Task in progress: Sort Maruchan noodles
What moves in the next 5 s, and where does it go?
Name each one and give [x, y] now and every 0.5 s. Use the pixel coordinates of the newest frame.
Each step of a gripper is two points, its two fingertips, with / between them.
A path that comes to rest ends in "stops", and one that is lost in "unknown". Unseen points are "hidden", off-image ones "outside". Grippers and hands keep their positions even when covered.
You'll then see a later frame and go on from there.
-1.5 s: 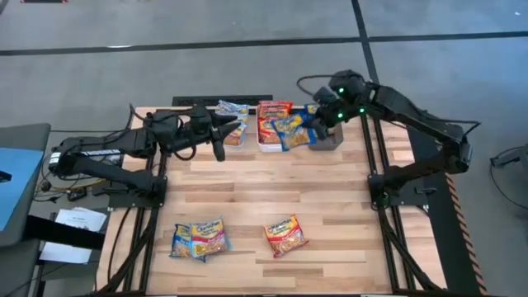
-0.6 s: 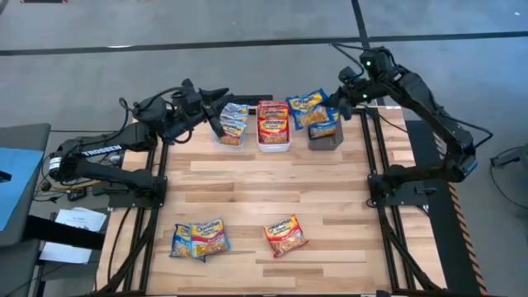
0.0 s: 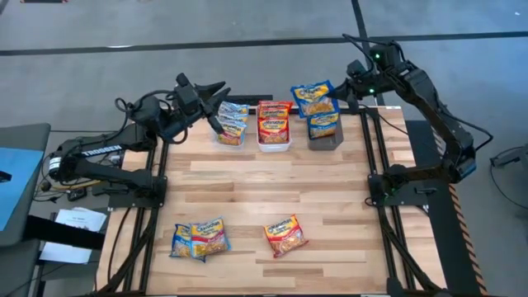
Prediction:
dark blue noodle packet: [314, 99] [318, 106] [321, 114] [323, 120] [323, 120] [324, 123] [325, 127] stops
robot's right gripper: [326, 94]/[326, 94] [330, 105]/[330, 105] [336, 115]/[336, 115] [333, 120]/[333, 120] [333, 120]/[335, 119] [334, 121]/[339, 119] [335, 118]/[340, 116] [323, 112]/[328, 108] [320, 132]/[325, 129] [323, 142]/[329, 139] [321, 140]/[327, 138]

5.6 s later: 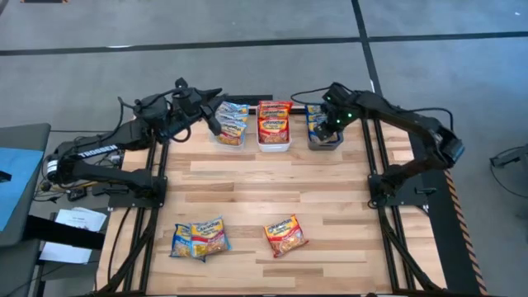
red noodle packet: [285, 236] [285, 236] [285, 236] [285, 236] [285, 236] [285, 236] [285, 236] [285, 237] [282, 236] [280, 234] [276, 228]
robot's left gripper: [222, 87]/[226, 92] [209, 94]/[212, 99] [214, 110]/[216, 115] [217, 128]/[218, 133] [218, 147]/[218, 152] [217, 168]/[216, 173] [219, 176]/[219, 181] stops
robot's right gripper: [320, 134]/[325, 131] [312, 149]/[316, 145] [305, 170]/[311, 165] [301, 197]/[306, 190] [295, 212]/[298, 203] [285, 230]/[284, 219] [281, 231]/[281, 220] [281, 230]/[281, 218] [283, 227]/[283, 221] [283, 227]/[283, 226] [276, 218]/[276, 218]

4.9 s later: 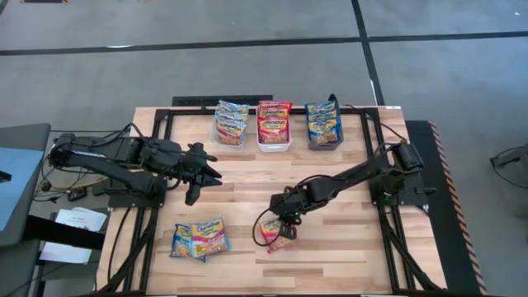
red noodle packet: [278, 233] [273, 212] [270, 192] [270, 160] [272, 132] stops
robot's left gripper: [222, 177]/[222, 183] [222, 177]/[222, 182] [223, 174]/[223, 179] [223, 172]/[223, 177] [222, 151]/[224, 156] [220, 135]/[222, 139] [218, 130]/[221, 135] [217, 131]/[220, 136] [216, 128]/[219, 132] [213, 123]/[218, 129] [211, 123]/[216, 130]
robot's right gripper: [278, 221]/[278, 221] [274, 203]/[274, 203] [270, 186]/[270, 186] [270, 156]/[270, 156] [277, 115]/[277, 115] [271, 116]/[271, 116] [274, 124]/[274, 124] [279, 130]/[282, 125] [280, 125]/[285, 117] [282, 132]/[286, 124] [289, 137]/[293, 130]

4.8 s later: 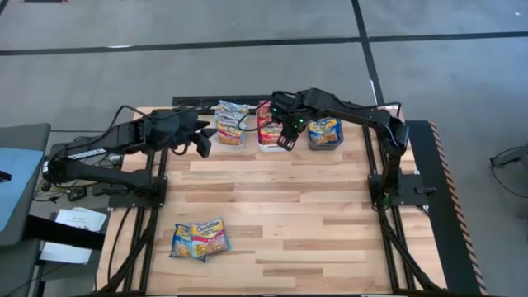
robot's left gripper: [211, 121]/[217, 128] [211, 126]/[216, 133] [215, 148]/[217, 156] [212, 169]/[211, 176] [206, 184]/[205, 191] [201, 186]/[203, 193] [199, 203]/[202, 210] [199, 210]/[202, 217] [199, 218]/[202, 225] [199, 220]/[201, 229] [197, 226]/[199, 234]
robot's right gripper: [287, 136]/[291, 129] [290, 143]/[295, 136] [288, 168]/[294, 161] [293, 205]/[299, 198] [305, 218]/[310, 211] [314, 220]/[317, 211] [321, 212]/[321, 202] [321, 209]/[321, 199] [321, 209]/[321, 199] [320, 208]/[320, 198] [318, 203]/[318, 194]

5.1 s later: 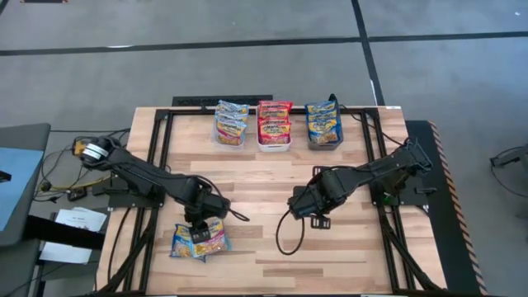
light blue noodle packet: [210, 237] [210, 238] [213, 234] [215, 225] [215, 204] [217, 177] [219, 147] [224, 139] [228, 132] stops
robot's left gripper: [197, 226]/[199, 234] [198, 228]/[201, 237] [204, 230]/[204, 230] [207, 221]/[207, 221] [211, 204]/[211, 204] [209, 181]/[209, 181] [211, 149]/[211, 149] [219, 122]/[219, 122] [221, 116]/[221, 116] [223, 115]/[223, 115] [222, 122]/[222, 122]
robot's right gripper: [318, 203]/[318, 193] [317, 202]/[318, 193] [316, 198]/[317, 188] [313, 185]/[315, 176] [311, 168]/[314, 159] [312, 161]/[315, 153] [314, 152]/[317, 143] [316, 141]/[320, 133] stops

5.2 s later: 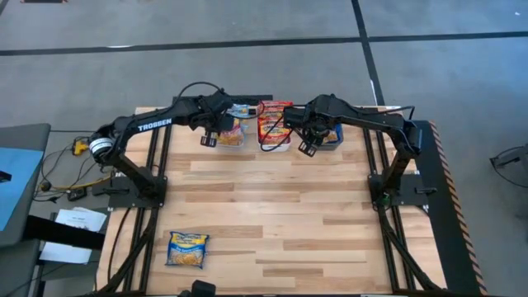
robot's left gripper: [220, 124]/[220, 124] [221, 122]/[221, 123] [215, 113]/[215, 118] [230, 122]/[230, 127] [235, 133]/[236, 137] [235, 137]/[236, 141] [236, 142]/[236, 143] [228, 144]/[228, 144] [240, 144]/[240, 144] [244, 139]/[244, 139] [247, 133]/[247, 133]

